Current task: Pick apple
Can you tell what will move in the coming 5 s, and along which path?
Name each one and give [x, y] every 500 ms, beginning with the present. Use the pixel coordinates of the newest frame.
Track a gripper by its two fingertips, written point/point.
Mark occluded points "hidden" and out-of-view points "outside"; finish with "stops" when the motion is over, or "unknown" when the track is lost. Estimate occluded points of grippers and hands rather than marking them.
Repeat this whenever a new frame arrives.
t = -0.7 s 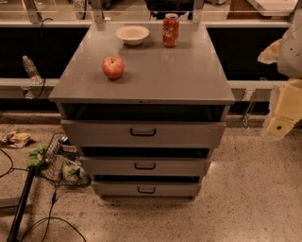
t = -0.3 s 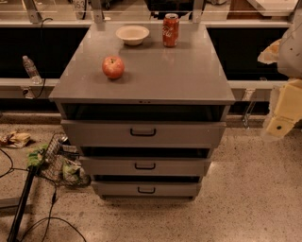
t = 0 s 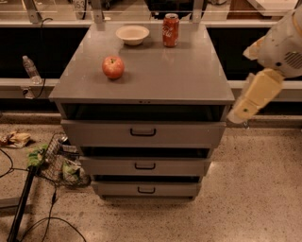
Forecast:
red apple: [113, 68] [113, 68] [113, 68] [113, 68] [113, 68] [113, 68] [113, 68] [113, 68] [113, 68] [113, 64] [118, 55]
robot gripper: [232, 119]/[244, 54] [190, 97]/[217, 53] [163, 85]/[196, 45] [150, 79]/[184, 38] [144, 83]/[176, 45] [136, 87]/[166, 52] [123, 86]/[151, 52] [111, 81]/[137, 50] [103, 75]/[121, 52] [100, 67]/[111, 52] [106, 57]/[117, 44]

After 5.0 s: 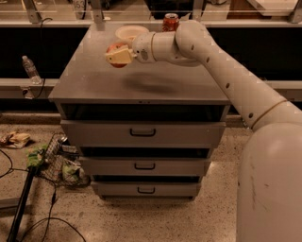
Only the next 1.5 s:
red apple: [118, 55] [126, 58] [134, 62] [139, 64]
robot gripper: [106, 57]/[117, 44] [113, 60]/[125, 47] [120, 63]/[133, 49] [125, 65]/[138, 51]

